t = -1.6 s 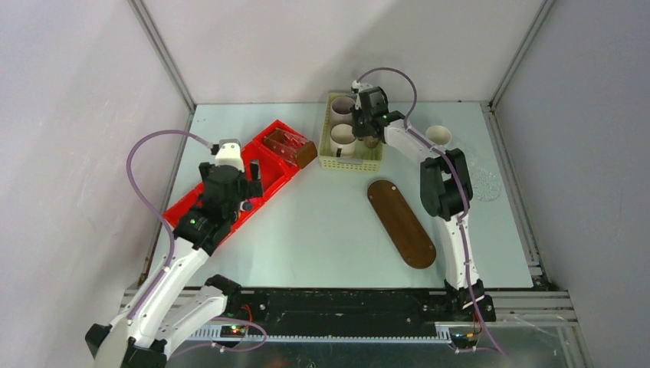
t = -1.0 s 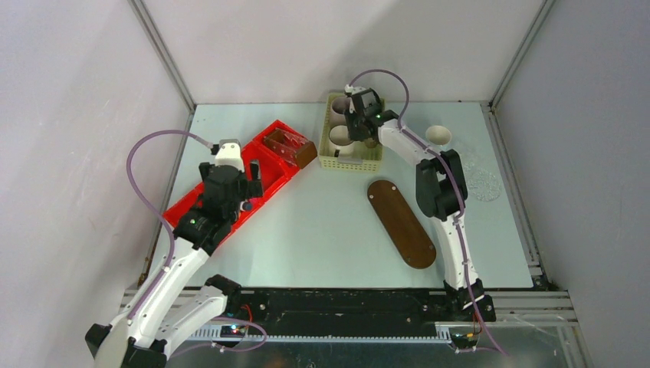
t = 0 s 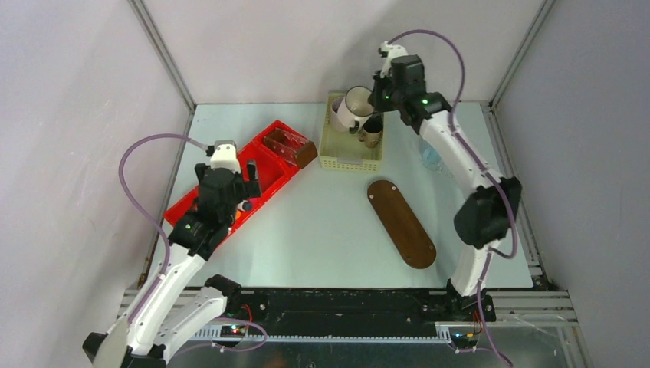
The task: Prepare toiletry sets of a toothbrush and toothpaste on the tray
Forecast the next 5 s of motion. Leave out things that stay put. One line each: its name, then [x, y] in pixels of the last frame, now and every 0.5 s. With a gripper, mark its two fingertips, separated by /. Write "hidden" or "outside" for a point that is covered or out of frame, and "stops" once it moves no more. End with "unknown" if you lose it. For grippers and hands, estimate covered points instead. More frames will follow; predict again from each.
white mug with black rim: [354, 108] [425, 127] [496, 147] [506, 161] [499, 169] [493, 177] stops
robot's left gripper: [221, 176]/[252, 174] [216, 177]/[248, 174] [209, 179]/[242, 175] [205, 180]/[238, 175] [206, 179]/[240, 175] [206, 178]/[239, 173] [204, 179]/[238, 173] [203, 179]/[237, 173] [204, 178]/[238, 173] [210, 179]/[243, 175] [210, 179]/[243, 175]
robot's right gripper: [373, 99]/[373, 99] [459, 119]/[459, 119] [532, 144]/[533, 144] [521, 167]/[521, 168] [513, 175]/[513, 175] [510, 174]/[511, 174] [508, 174]/[510, 174] [506, 173]/[511, 175] [511, 151]/[529, 156] [427, 127]/[449, 124] [356, 167]/[370, 156]

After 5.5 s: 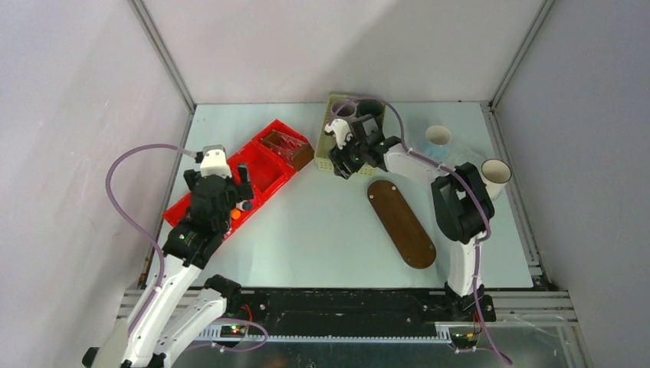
pale yellow basket: [350, 136] [343, 158] stops
small beige mug: hidden hidden hidden hidden [360, 164] [369, 157] [382, 177] [385, 187] stops
dark green mug: [371, 113] [370, 137] hidden hidden hidden hidden [369, 138] stops
pale pink mug: [344, 116] [344, 135] stops
robot's right gripper: [335, 173]/[345, 161] [315, 194]/[323, 182] [338, 165]/[350, 154] [349, 167]/[360, 160] [353, 167]/[354, 167] [363, 157]/[363, 156] [389, 187]/[389, 186] [385, 195]/[385, 193] [383, 198]/[383, 196] [382, 195]/[382, 194] [380, 198]/[381, 189]

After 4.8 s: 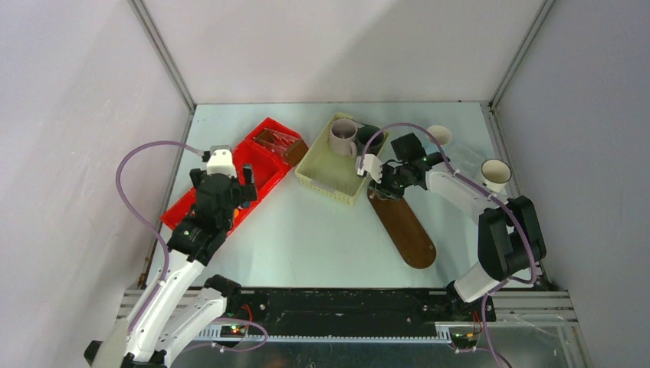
dark green mug: [369, 138] [369, 138] [369, 139] [369, 140] [369, 140] [369, 140] [380, 123] [407, 166] [405, 197] [402, 210] [401, 210]
robot's left gripper: [215, 181]/[247, 178] [216, 181]/[248, 178] [216, 181]/[248, 178] [217, 181]/[250, 178] [220, 181]/[251, 179] [220, 179]/[252, 177] [211, 143]/[246, 137] [218, 133]/[253, 128] [218, 140]/[253, 136] stops
robot's right gripper: [380, 196]/[381, 190] [378, 188]/[383, 170] [366, 147]/[379, 129] [361, 144]/[371, 132] [362, 151]/[365, 146] [361, 151]/[362, 150] [369, 125]/[370, 124] [395, 164]/[396, 163] [392, 203]/[394, 203] [388, 208]/[390, 207] [386, 208]/[388, 208]

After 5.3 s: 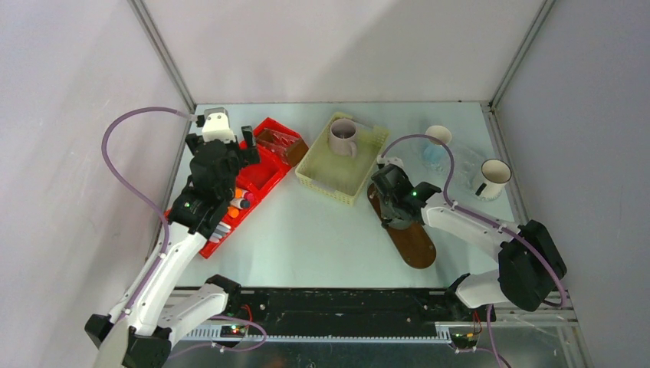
pale pink mug: [343, 137] [343, 137] [343, 137] [343, 137] [343, 137] [343, 137] [343, 137] [344, 140] [348, 136] [358, 129] [399, 166]
robot's right gripper: [388, 210]/[389, 209] [388, 209]/[390, 209] [386, 211]/[394, 208] [386, 183]/[408, 176] [365, 166]/[386, 152] [341, 151]/[354, 135] [335, 150]/[345, 134] [338, 148]/[340, 144] [341, 150]/[342, 149] [348, 128]/[349, 126] [387, 163]/[389, 162]

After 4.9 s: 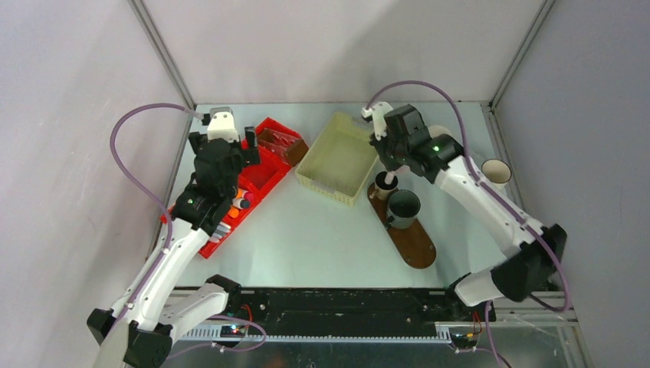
pale yellow basket: [342, 159] [342, 159] [342, 159] [342, 159] [342, 159] [342, 159] [342, 159] [346, 158] [358, 147] [377, 125] [377, 125]
pale pink mug: [396, 162] [425, 202] [426, 227] [424, 244] stops
robot's left gripper: [215, 143]/[249, 139] [215, 143]/[250, 140] [216, 143]/[250, 140] [216, 143]/[250, 140] [216, 143]/[250, 140] [216, 144]/[250, 141] [232, 145]/[265, 143] [298, 178]/[324, 172] [324, 169]/[348, 159] [324, 118]/[345, 106] [277, 116]/[299, 106]
robot's right gripper: [383, 158]/[385, 157] [411, 195]/[413, 194] [415, 229]/[417, 229] [411, 238]/[414, 238] [408, 239]/[410, 239] [404, 235]/[412, 234] [399, 210]/[428, 206] [423, 187]/[459, 183] [436, 189]/[473, 186] [439, 190]/[476, 187] [434, 191]/[470, 187]

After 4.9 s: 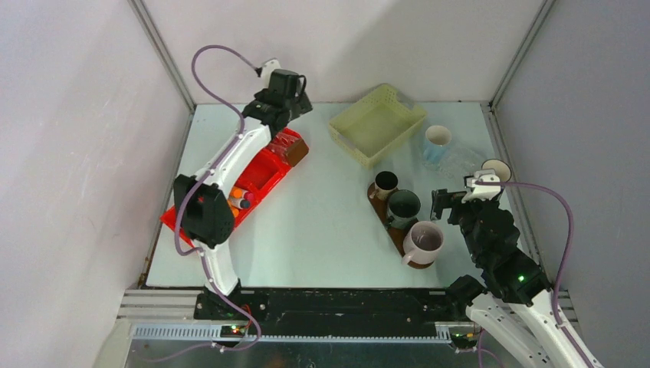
clear holder with wooden ends: [280, 145] [280, 145] [280, 145] [280, 145] [286, 138] [296, 133] [323, 142] [340, 154] [347, 158] [351, 160] [366, 158]
robot's left gripper: [281, 114]/[304, 104] [266, 140]/[279, 133] [268, 147]/[275, 144] [271, 147]/[271, 147] [271, 130]/[271, 130] [286, 131]/[286, 131] [315, 139]/[315, 139] [333, 148]/[333, 148] [338, 151]/[338, 151] [342, 153]/[342, 153] [337, 153]/[349, 154]
robot's right gripper: [434, 191]/[470, 187] [436, 190]/[473, 187] [437, 190]/[474, 187] [438, 189]/[475, 187] [425, 186]/[460, 181] [400, 168]/[429, 166] [372, 157]/[392, 157] [357, 152]/[375, 154] [352, 157]/[367, 158] [356, 157]/[365, 157] [367, 156]/[375, 154]

